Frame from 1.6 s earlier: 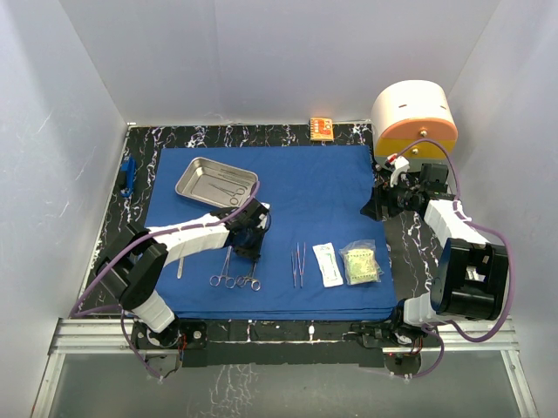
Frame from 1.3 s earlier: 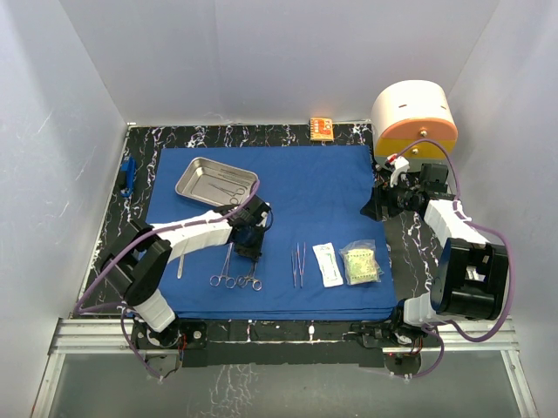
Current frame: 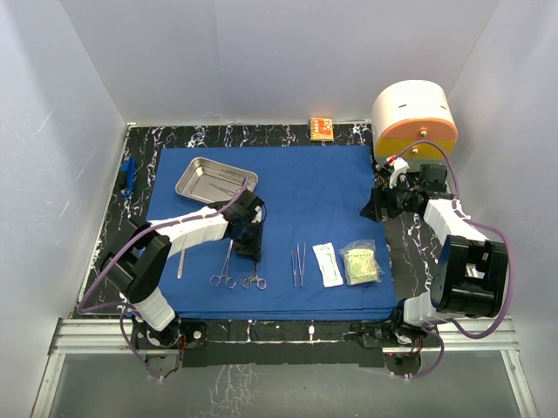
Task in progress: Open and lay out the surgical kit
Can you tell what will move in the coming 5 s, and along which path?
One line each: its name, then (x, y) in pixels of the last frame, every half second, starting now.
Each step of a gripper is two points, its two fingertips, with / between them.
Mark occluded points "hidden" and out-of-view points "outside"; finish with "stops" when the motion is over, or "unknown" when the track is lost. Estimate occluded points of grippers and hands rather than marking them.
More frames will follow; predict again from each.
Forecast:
robot's left gripper: (255, 258)/(261, 258) (252, 264)/(258, 264) (252, 268)/(259, 269) (254, 268)/(259, 269) (254, 268)/(259, 269) (254, 266)/(262, 268) (249, 246)/(260, 248) (228, 211)/(240, 214) (240, 231)/(244, 244) (212, 211)/(221, 221) (195, 203)/(205, 209)
robot's right gripper: (361, 212)/(377, 204) (361, 212)/(377, 204) (361, 212)/(377, 204) (361, 213)/(376, 205) (360, 213)/(376, 206) (360, 213)/(376, 206) (353, 213)/(368, 205) (296, 227)/(303, 212) (272, 249)/(276, 233) (267, 258)/(264, 240) (264, 274)/(253, 259)

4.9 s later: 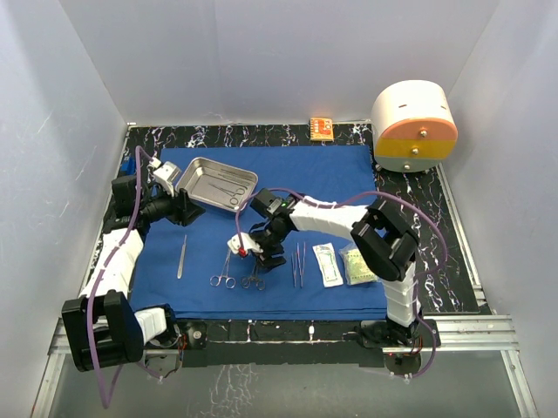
robot's right gripper: (265, 272)/(254, 256) (262, 279)/(251, 267) (261, 277)/(252, 269) (257, 275)/(252, 270) (257, 275)/(252, 270) (258, 276)/(250, 268) (256, 269)/(247, 260) (266, 259)/(257, 247) stops

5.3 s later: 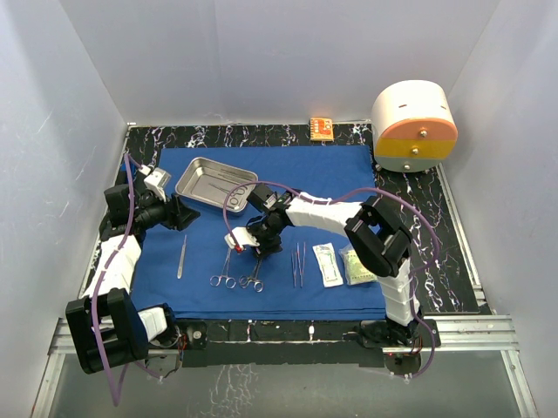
robot's left gripper: (188, 206)/(199, 212) (188, 206)/(199, 212) (188, 207)/(199, 212) (188, 207)/(199, 213) (187, 207)/(199, 213) (186, 208)/(200, 214) (179, 192)/(195, 198) (210, 184)/(224, 188) (224, 191)/(239, 197) (227, 192)/(240, 200) (219, 192)/(232, 199)
robot's right gripper: (262, 257)/(255, 245) (262, 258)/(254, 245) (260, 257)/(253, 245) (258, 257)/(251, 244) (256, 256)/(250, 243) (256, 256)/(250, 242) (267, 235)/(262, 217) (311, 213)/(315, 195) (323, 208)/(331, 193) stops

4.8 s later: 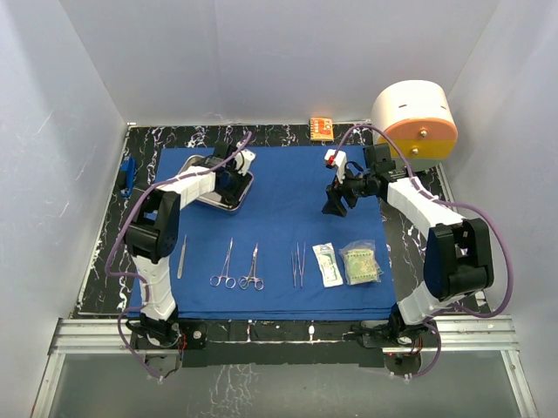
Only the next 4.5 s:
small steel scissors: hidden hidden (219, 187) (218, 187) (213, 185) (211, 184) (211, 183) (212, 182) (207, 184) (203, 185)
robot's left gripper: (223, 191)/(235, 198) (218, 193)/(230, 198) (210, 191)/(221, 195) (205, 186)/(217, 190) (198, 185)/(209, 188) (197, 174)/(209, 176) (203, 171)/(212, 172) (204, 170)/(211, 171) (206, 171)/(209, 172) (203, 172)/(205, 172)

